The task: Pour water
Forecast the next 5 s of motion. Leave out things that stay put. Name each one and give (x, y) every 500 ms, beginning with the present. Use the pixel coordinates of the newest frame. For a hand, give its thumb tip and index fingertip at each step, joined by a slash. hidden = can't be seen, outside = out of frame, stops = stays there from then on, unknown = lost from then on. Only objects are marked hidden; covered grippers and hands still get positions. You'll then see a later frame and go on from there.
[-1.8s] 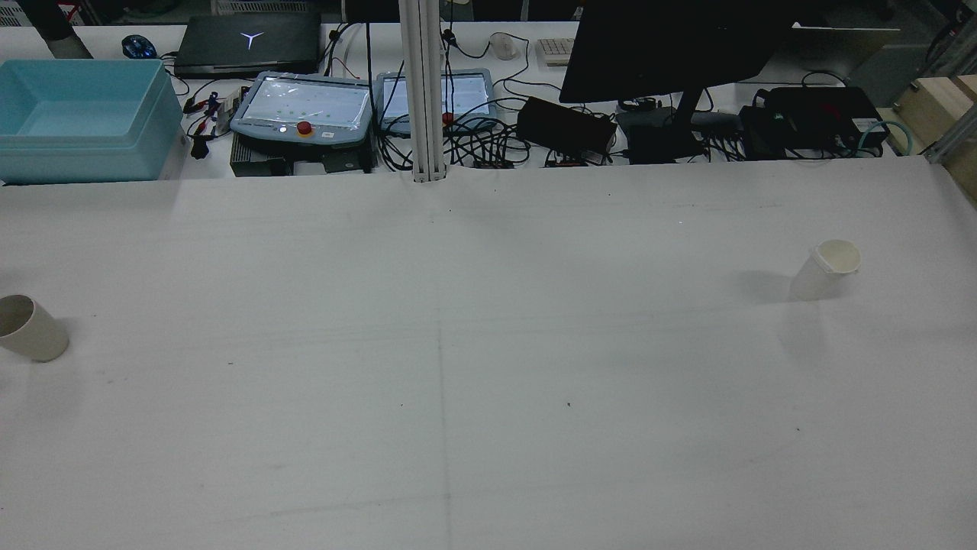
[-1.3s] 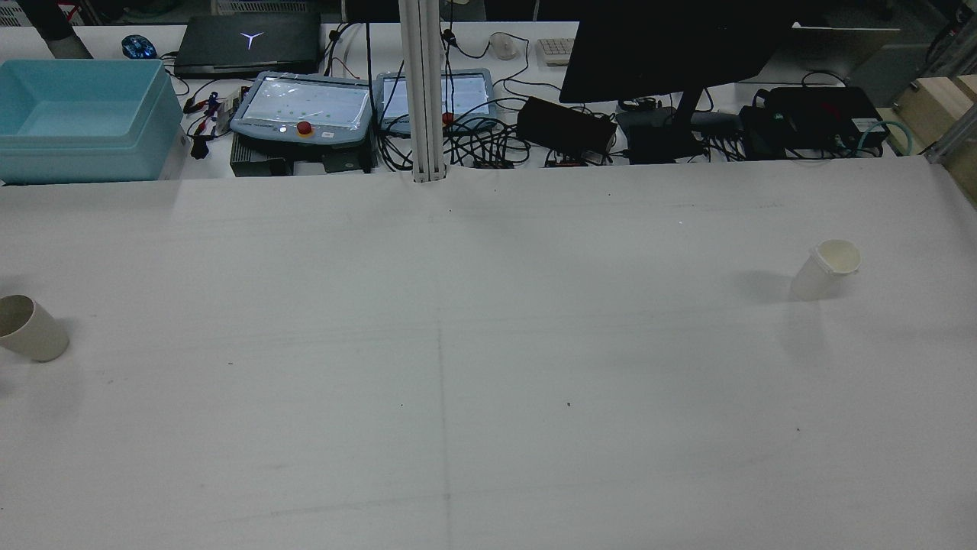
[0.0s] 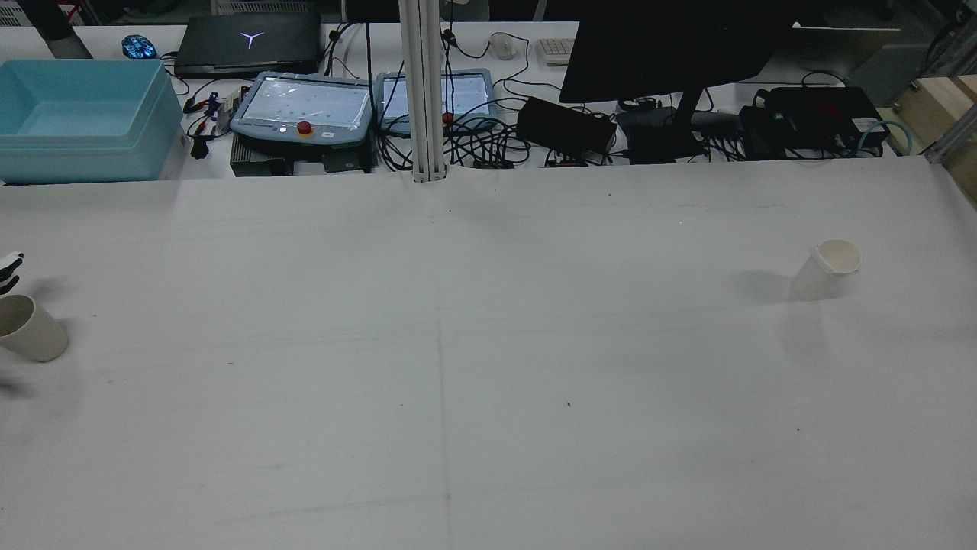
beige paper cup: (29, 328) (33, 328) (38, 326) (43, 324) (50, 312) (57, 301) (71, 283) (75, 278) stops
left robot hand: (0, 383)/(23, 255) (17, 382)/(45, 256) (33, 380)/(67, 257) (49, 376)/(86, 257) (66, 348)/(94, 250) (82, 321)/(101, 242) (98, 301)/(116, 226) (103, 295)/(122, 221) stops
right robot hand: outside outside outside outside outside outside (961, 255)/(959, 175) (932, 299)/(927, 222) (879, 289)/(869, 216) (847, 287)/(834, 222) (830, 286)/(814, 233)

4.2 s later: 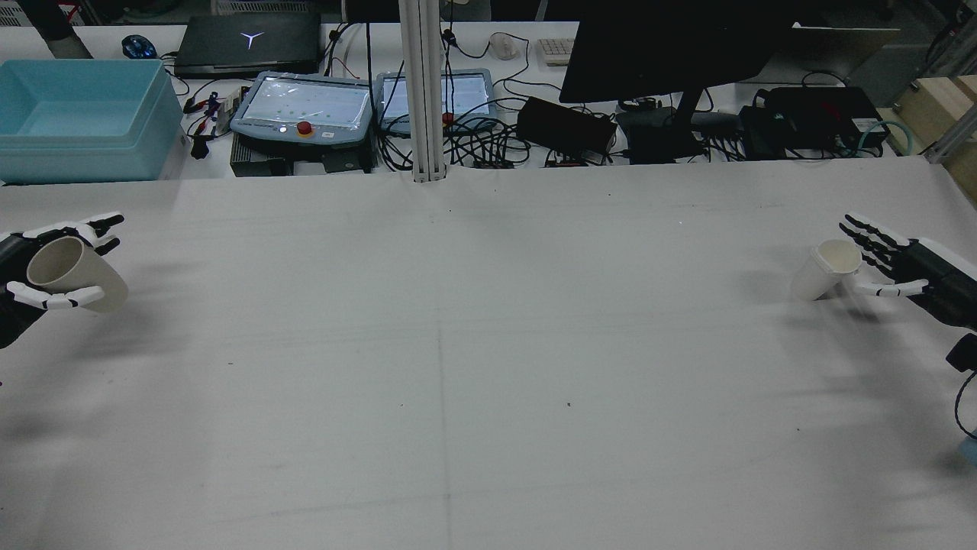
beige paper cup: (78, 273) (78, 273) (78, 272) (97, 282) (241, 301) (334, 289) (445, 281) (506, 282) (524, 281) (532, 277) (546, 272)
white paper cup: (826, 270) (829, 269) (832, 267) (853, 241) (884, 160) (848, 84) (804, 17) (740, 2) (646, 87) (623, 157) (608, 203)
left robot hand: (104, 292)/(124, 217) (104, 290)/(124, 215) (104, 289)/(124, 214) (123, 300)/(144, 224) (266, 319)/(285, 247) (359, 315)/(376, 243) (469, 312)/(484, 243) (529, 314)/(545, 247) (548, 312)/(562, 246) (555, 309)/(570, 243) (569, 305)/(579, 239)
right robot hand: (856, 287)/(846, 215) (840, 286)/(825, 227) (823, 286)/(804, 238) (838, 268)/(813, 211) (859, 189)/(838, 131) (822, 120)/(798, 62) (779, 47)/(753, 10) (717, 19)/(687, 0) (656, 134)/(586, 84) (636, 201)/(569, 151) (620, 242)/(562, 194)

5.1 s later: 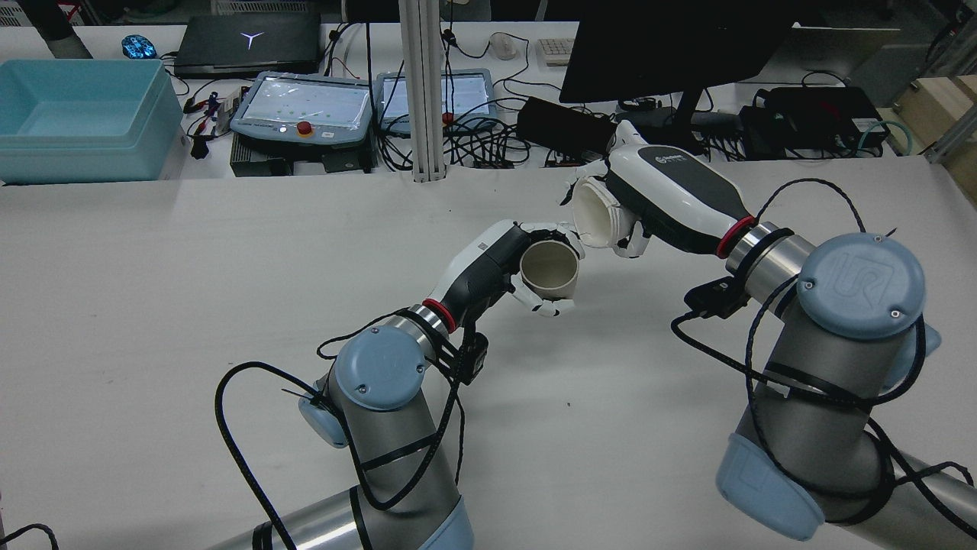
beige paper cup: (550, 270) (543, 270) (481, 262) (359, 245) (267, 211) (188, 226) (123, 272) (67, 309) stops
white paper cup: (605, 212) (636, 173) (743, 112) (912, 68) hidden hidden hidden hidden hidden hidden (938, 246)
left robot hand: (572, 304)/(582, 238) (567, 302)/(579, 234) (505, 291)/(523, 222) (382, 267)/(402, 202) (291, 230)/(315, 166) (210, 247)/(238, 182) (144, 293)/(173, 228) (89, 330)/(118, 266) (78, 336)/(98, 261) (26, 352)/(79, 257) (8, 348)/(64, 248)
right robot hand: (617, 251)/(560, 203) (639, 218)/(582, 154) (730, 160)/(680, 93) (883, 108)/(843, 64) (960, 151)/(927, 111) (975, 229)/(960, 187) (975, 255)/(967, 213) (975, 259)/(965, 215) (975, 257)/(960, 215) (975, 243)/(948, 209) (965, 236)/(949, 182)

